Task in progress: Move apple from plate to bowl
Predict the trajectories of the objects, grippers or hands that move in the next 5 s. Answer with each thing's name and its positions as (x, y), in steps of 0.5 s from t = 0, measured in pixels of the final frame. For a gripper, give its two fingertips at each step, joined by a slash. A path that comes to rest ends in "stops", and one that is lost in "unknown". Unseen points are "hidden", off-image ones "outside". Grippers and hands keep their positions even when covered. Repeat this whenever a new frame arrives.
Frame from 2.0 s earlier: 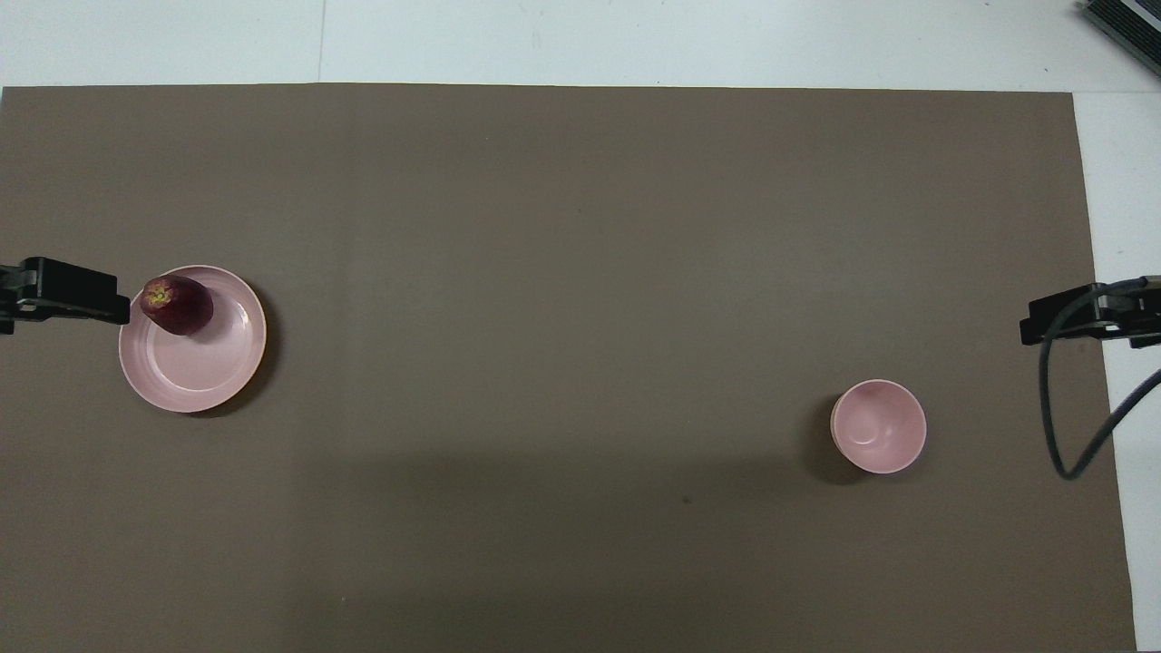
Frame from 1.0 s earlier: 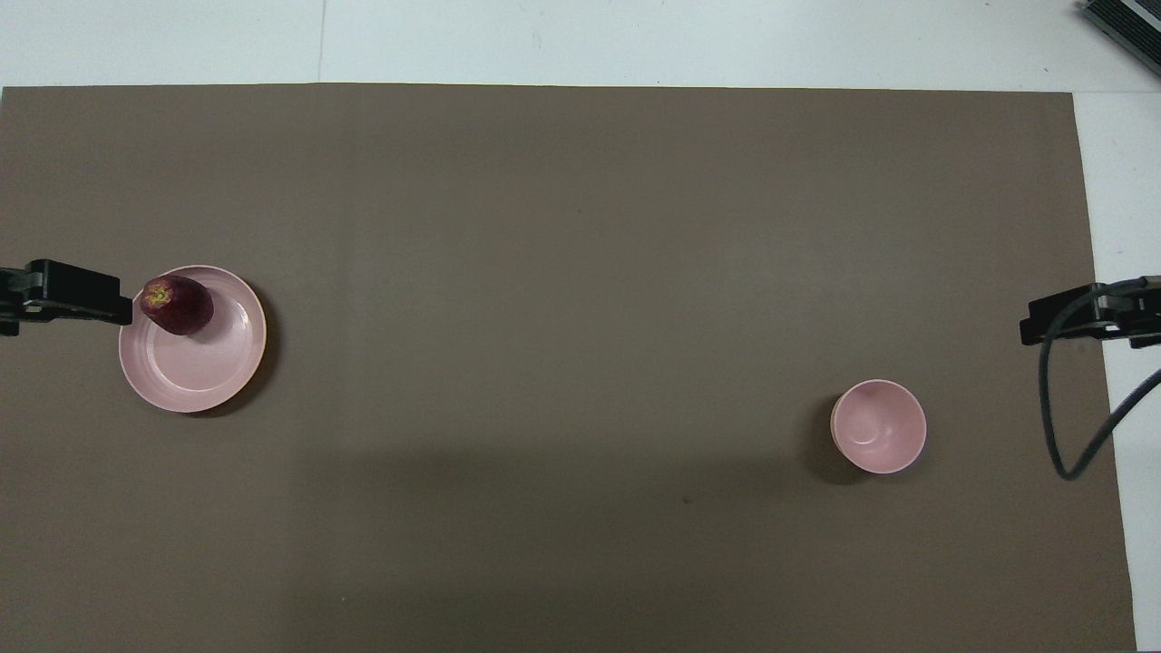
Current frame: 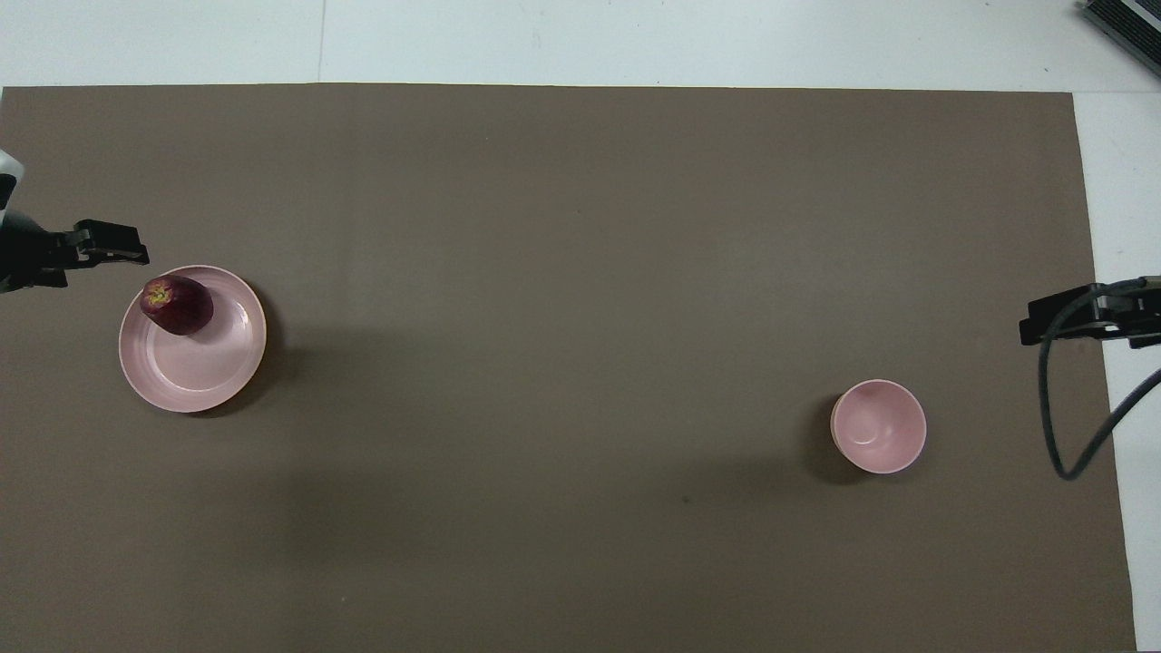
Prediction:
dark red apple: (176, 305) (176, 305) (176, 305) (176, 305) (187, 291) (214, 264) (248, 244) (290, 247) (419, 286) (484, 316) (509, 327)
robot's left gripper: (145, 256)/(69, 277) (200, 271)/(135, 291) (199, 290)/(135, 307) (212, 302)/(162, 315) (206, 285)/(158, 300) (240, 250)/(204, 274) (276, 228)/(251, 262) (314, 223)/(292, 261) (459, 274)/(427, 305) (522, 305)/(486, 335) (540, 310)/(504, 340)
robot's right gripper: (1132, 335)/(1030, 332) (1131, 335)/(1029, 332) (1130, 333)/(1028, 330) (1130, 330)/(1028, 327) (1130, 331)/(1027, 328) (1100, 340)/(1004, 336) (1005, 359)/(919, 342) (829, 365)/(762, 313) (678, 349)/(645, 268) (591, 345)/(576, 262) (549, 360)/(535, 275)

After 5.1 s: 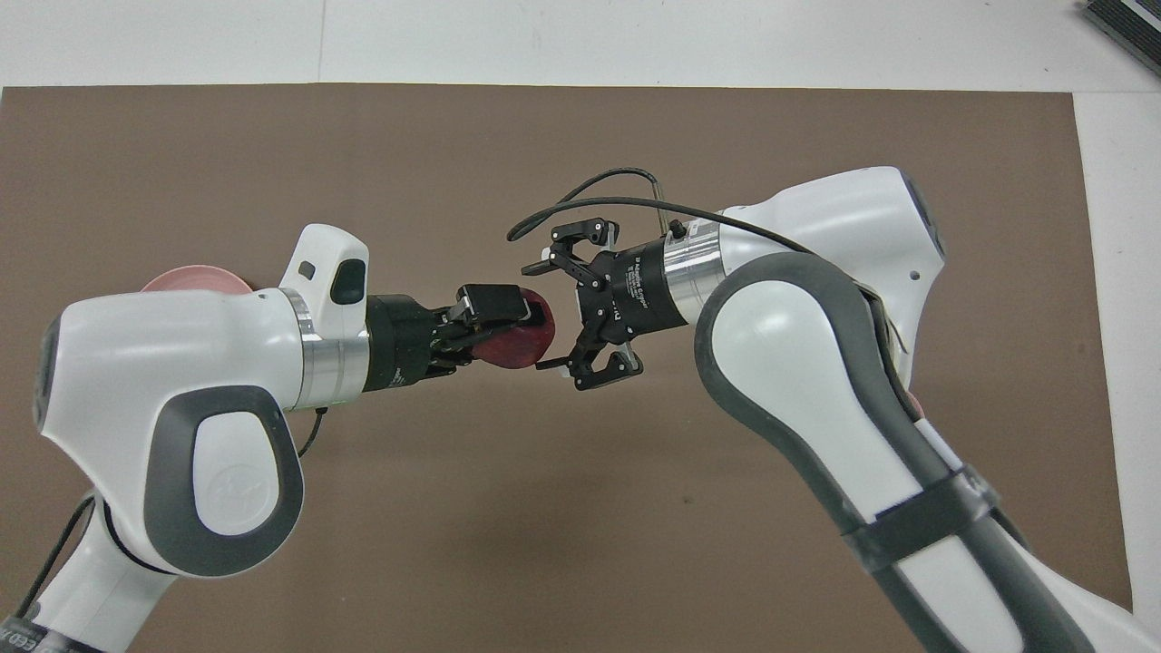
dark red apple: (512, 328) (514, 328) (520, 326) (564, 316) (670, 321) (766, 345) (859, 393) (881, 422) (872, 425) stops
robot's left gripper: (541, 311)/(504, 341) (545, 313)/(508, 342) (544, 313)/(507, 343) (507, 311)/(449, 354) (365, 316)/(291, 355) (274, 336)/(177, 363) (133, 351)/(16, 355) (63, 350)/outside (72, 337)/outside (91, 320)/outside (87, 320)/outside
robot's right gripper: (542, 362)/(529, 276) (523, 368)/(510, 294) (522, 367)/(510, 296) (570, 348)/(556, 283) (698, 348)/(669, 287) (798, 356)/(749, 312) (910, 401)/(860, 370) (901, 419)/(855, 394) (920, 417)/(859, 387) (1002, 345)/(923, 326) (1066, 304)/(974, 300)

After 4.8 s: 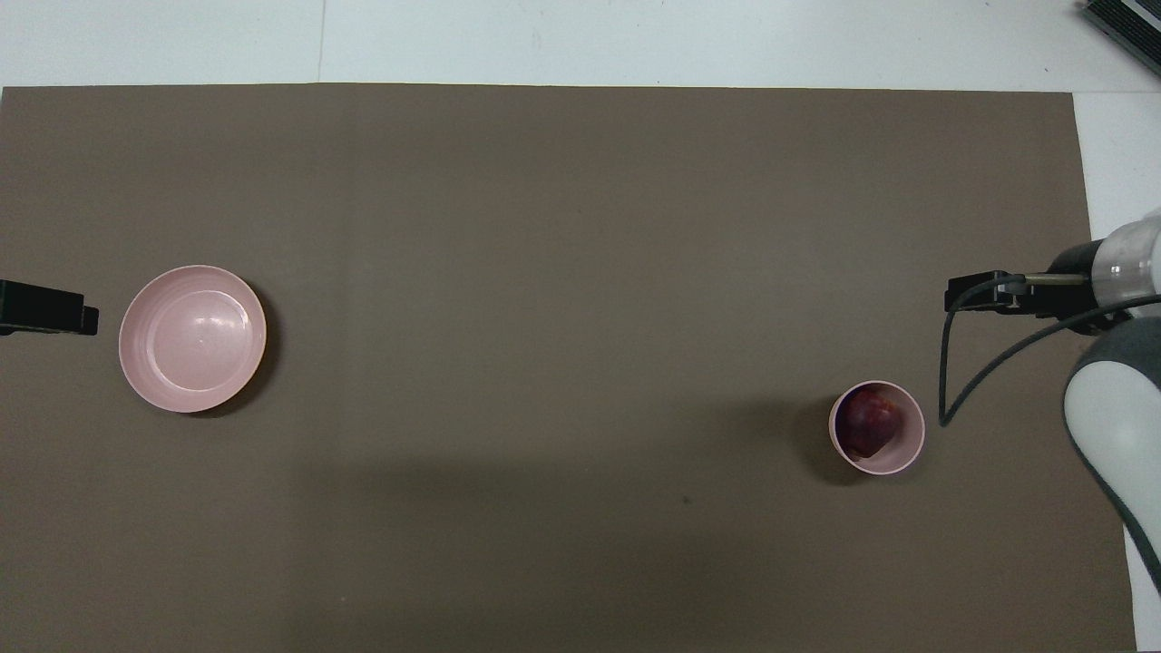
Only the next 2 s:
robot's right gripper: (1037, 306)/(951, 300) (1108, 313)/(1008, 309) stops

